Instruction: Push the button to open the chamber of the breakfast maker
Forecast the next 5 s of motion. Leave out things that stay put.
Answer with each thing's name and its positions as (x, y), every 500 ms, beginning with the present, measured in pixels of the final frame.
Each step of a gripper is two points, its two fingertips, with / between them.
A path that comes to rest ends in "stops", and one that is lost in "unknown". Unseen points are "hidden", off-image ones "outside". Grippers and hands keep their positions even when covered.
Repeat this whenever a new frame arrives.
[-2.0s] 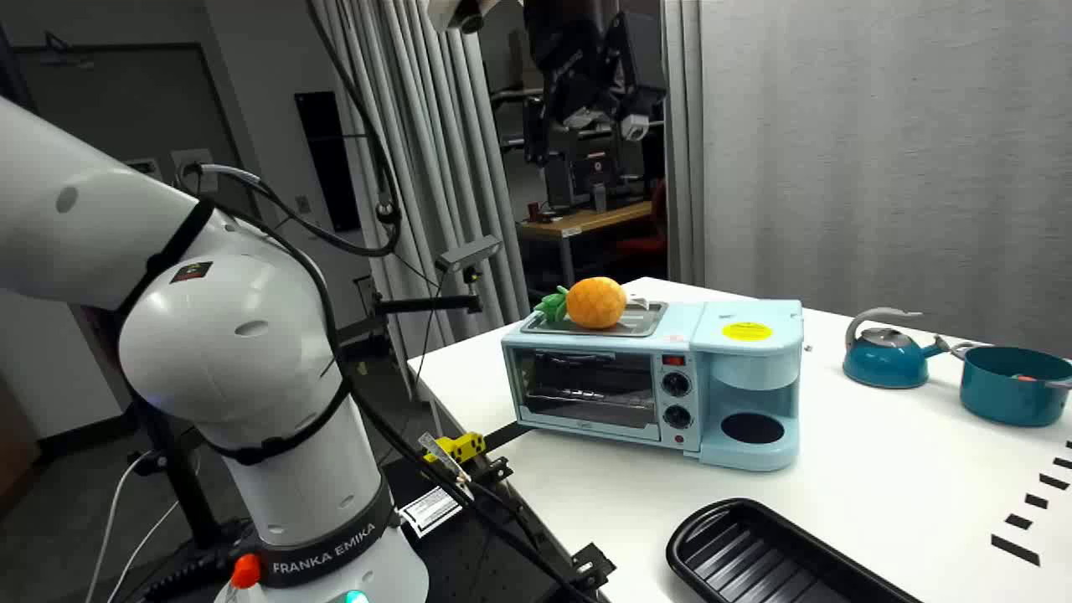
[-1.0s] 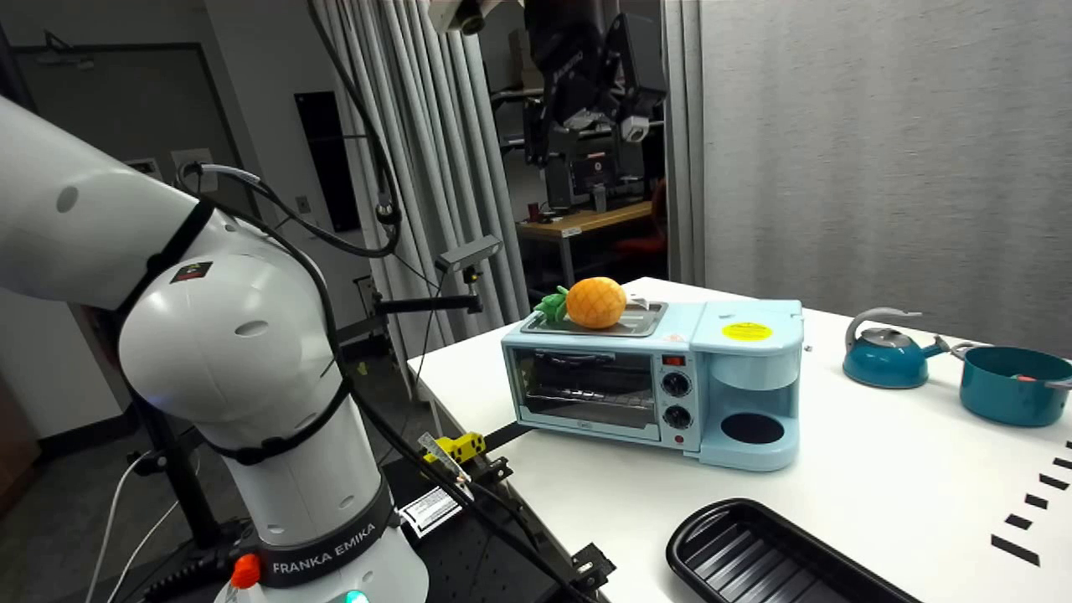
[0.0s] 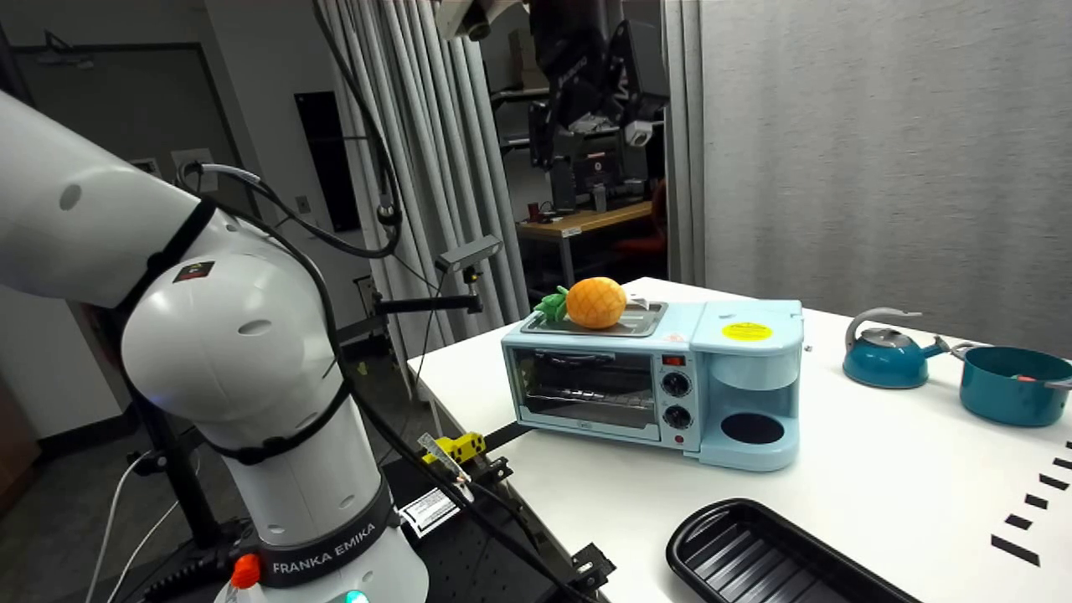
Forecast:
gripper: (636, 179)/(572, 208) (714, 175)/(650, 196) (757, 169)/(692, 181) (761, 168)/(697, 181) (738, 205)/(680, 210) (719, 236)/(667, 234) (730, 259)/(679, 253) (747, 262)/(695, 256) (748, 267)/(698, 261) (746, 272)/(696, 265) (741, 294)/(692, 285)

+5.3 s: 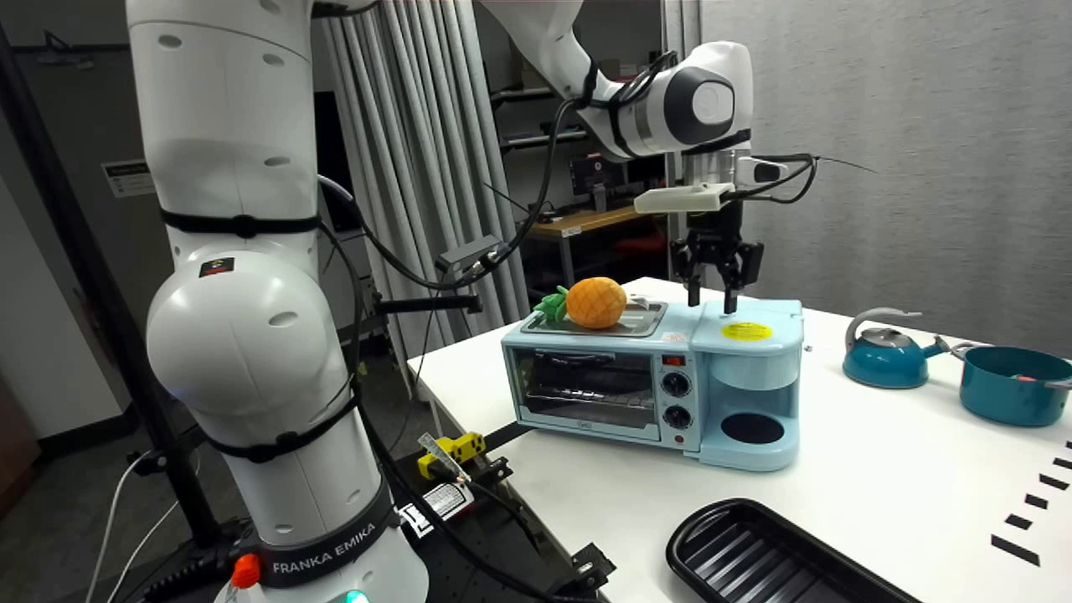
light blue coffee filter chamber: (752, 363) (752, 363) (752, 363) (795, 368) (804, 368) stops
gripper: (730, 311)/(695, 305) (721, 310)/(714, 309) (722, 308)/(721, 308) (726, 312)/(726, 312) (729, 312)/(728, 312) (731, 312)/(731, 312) (737, 313)/(737, 313) (753, 305)/(752, 305) (763, 303)/(763, 303) (762, 283)/(759, 282) (770, 270)/(732, 268)

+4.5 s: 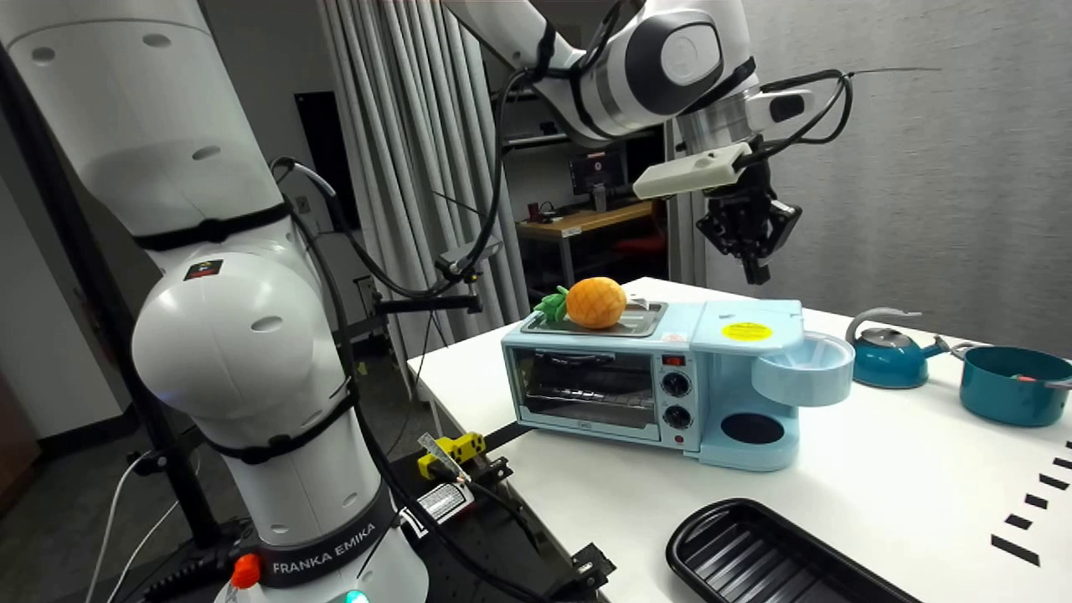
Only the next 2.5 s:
gripper: (762, 281)/(757, 281) (771, 269)/(730, 268) (772, 257)/(711, 257) stops

